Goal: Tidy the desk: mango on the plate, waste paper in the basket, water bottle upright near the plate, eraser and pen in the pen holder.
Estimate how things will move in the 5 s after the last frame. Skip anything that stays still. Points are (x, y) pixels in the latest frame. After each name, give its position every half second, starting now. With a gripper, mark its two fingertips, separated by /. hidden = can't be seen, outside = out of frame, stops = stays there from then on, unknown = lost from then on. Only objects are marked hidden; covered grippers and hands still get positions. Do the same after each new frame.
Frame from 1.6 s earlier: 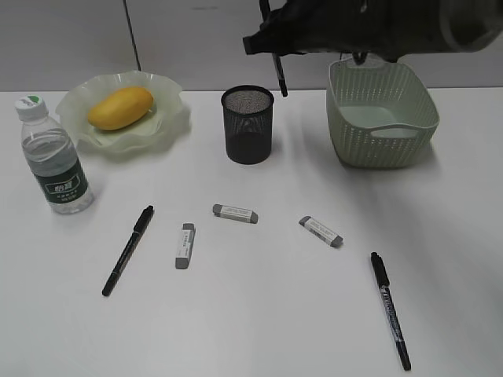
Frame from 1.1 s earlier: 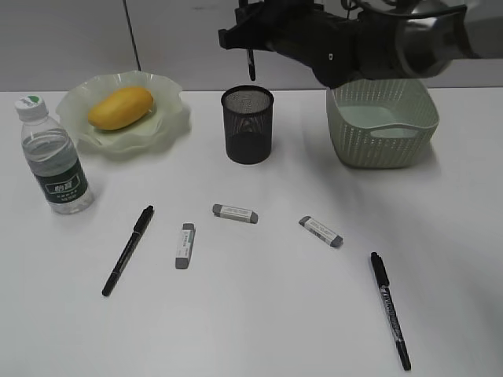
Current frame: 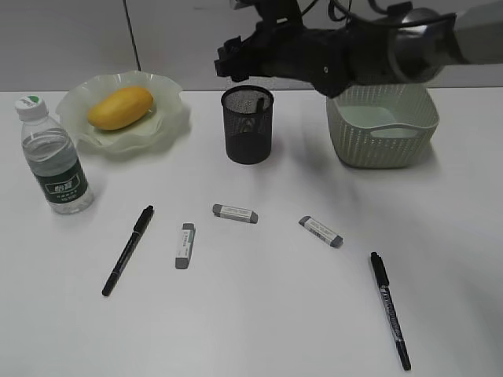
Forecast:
robot's left gripper: outside outside outside outside (44, 154)/(82, 163) (111, 183)/(145, 187) (130, 205)/(159, 209) (128, 219)/(157, 224) (116, 220)/(146, 224) (111, 231)/(141, 234) (113, 236)/(143, 239)
robot's right gripper: (224, 55)/(255, 45) (278, 22)/(315, 6) (445, 73)/(489, 57) outside outside stops

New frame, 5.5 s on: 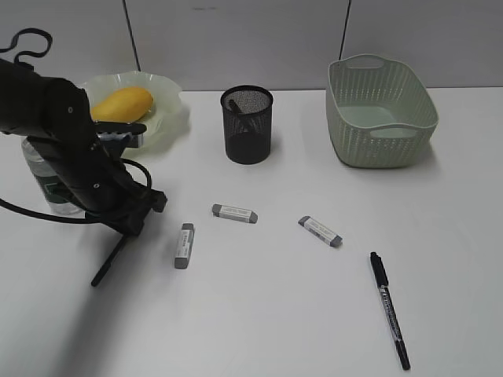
black marker pen: (123, 242) (156, 123) (189, 38) (224, 60) (259, 82) (247, 115) stops
robot's left gripper: (130, 229)/(136, 230) (135, 66)/(142, 66) outside (261, 25)/(266, 26) (259, 62)/(270, 64) (239, 36)/(273, 42) (136, 6)/(177, 12) outside outside stops
robot's right gripper: outside outside outside outside outside outside outside outside outside outside (404, 215)/(450, 213)

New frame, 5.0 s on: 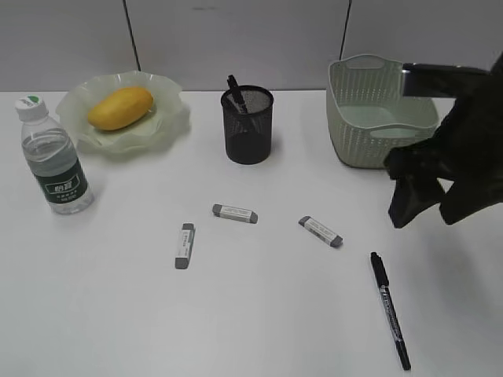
black marker pen with white lettering: (391, 311) (391, 311) (391, 311) (391, 311) (394, 308) (370, 167) (308, 65) (260, 46) (250, 67) (247, 99) (256, 113)
robot's right gripper: (404, 215)/(450, 213) (366, 260)/(402, 258) (369, 268)/(400, 266) (368, 272)/(395, 270) (377, 271)/(388, 270) (364, 163)/(374, 163) (305, 7)/(315, 6) (252, 1)/outside (244, 37)/(252, 35) (235, 55)/(264, 46) (262, 20)/(302, 8)

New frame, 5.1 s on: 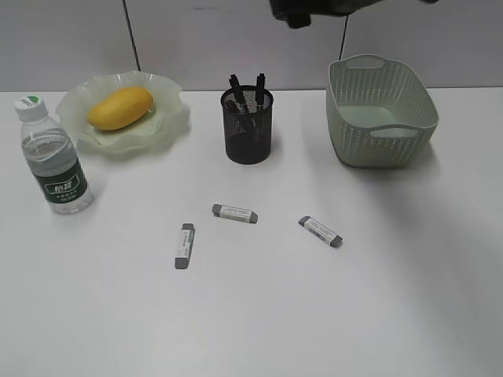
grey eraser with white sleeve: (185, 246) (185, 246) (185, 246) (185, 246) (185, 246) (185, 246) (185, 246) (185, 246) (184, 246) (187, 229) (224, 85)
robot's left gripper: outside outside outside outside outside (71, 206)/(109, 209) (153, 213)/(185, 215) (166, 231)/(196, 232) (175, 234)/(200, 234) (181, 235)/(192, 235) (207, 73)/(218, 72)
robot's right gripper: (279, 11)/outside (415, 53)/(466, 41) outside outside outside stops

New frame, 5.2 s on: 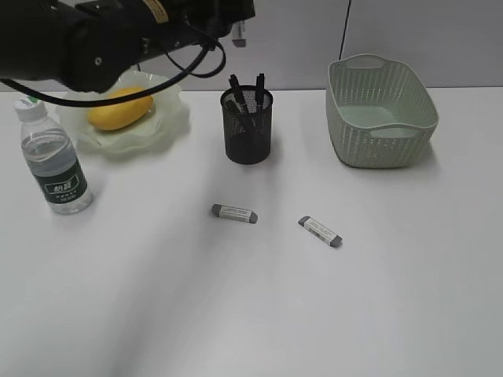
grey eraser with white sleeve: (238, 27) (243, 57) (251, 101) (249, 139) stops
robot's left gripper: (233, 6)/(243, 4) (250, 18)/(260, 18) (250, 74)/(259, 75) (234, 68)/(267, 69) (141, 7)/(179, 13) outside outside stops
robot's right gripper: outside outside outside outside outside outside (449, 57)/(488, 37) (341, 160)/(369, 141) (312, 204)/(335, 185) (311, 225)/(332, 207) (313, 228)/(329, 214)

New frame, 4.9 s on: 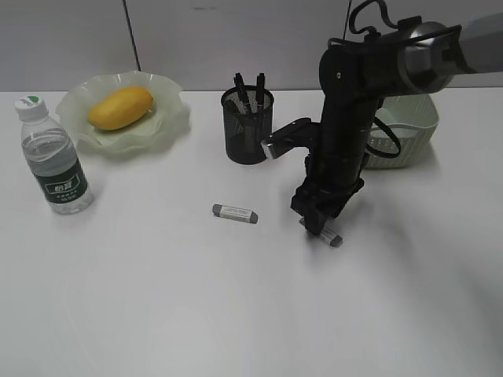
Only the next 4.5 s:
grey eraser with white sleeve: (321, 232) (324, 228) (298, 158) (263, 97) (244, 78) (247, 117) (248, 134) stops
robot's left gripper: outside outside outside outside outside outside outside outside outside/(31, 115) (158, 106)/(182, 123)
robot's right gripper: (313, 229)/(330, 214) (316, 232)/(330, 221) (294, 165)/(303, 161) (246, 37)/(256, 35) (234, 77)/(243, 74) (224, 93)/(253, 83) outside outside outside outside

